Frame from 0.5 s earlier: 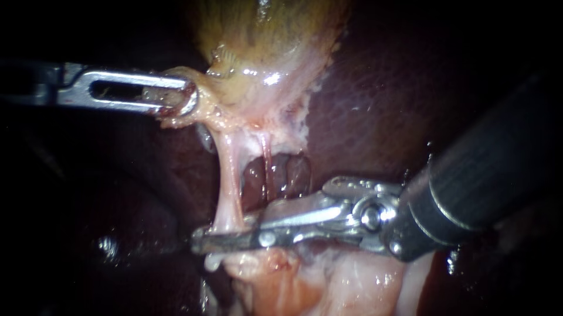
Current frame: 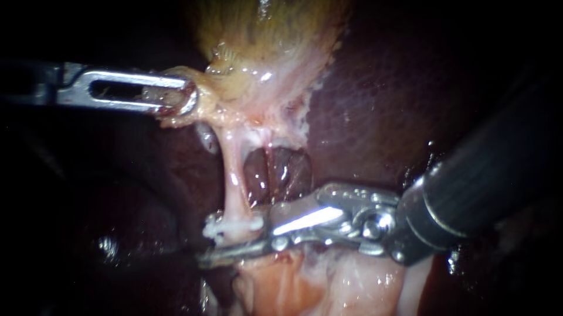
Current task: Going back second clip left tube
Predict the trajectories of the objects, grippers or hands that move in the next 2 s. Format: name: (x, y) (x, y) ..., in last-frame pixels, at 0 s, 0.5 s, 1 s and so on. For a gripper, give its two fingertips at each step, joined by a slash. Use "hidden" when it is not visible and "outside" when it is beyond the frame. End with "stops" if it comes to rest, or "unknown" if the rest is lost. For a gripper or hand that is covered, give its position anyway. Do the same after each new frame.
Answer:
white surgical clip: (232, 226) (236, 216) (240, 206) (241, 206) (248, 209)
left gripper: (196, 95)/(190, 107) (194, 94)/(188, 106) (193, 93)/(186, 105) (195, 95)/(189, 107) (230, 102)/(223, 114)
right gripper: (211, 219)/(199, 260) (252, 195)/(245, 242) (293, 171)/(290, 224) (344, 154)/(346, 213) (349, 152)/(352, 212)

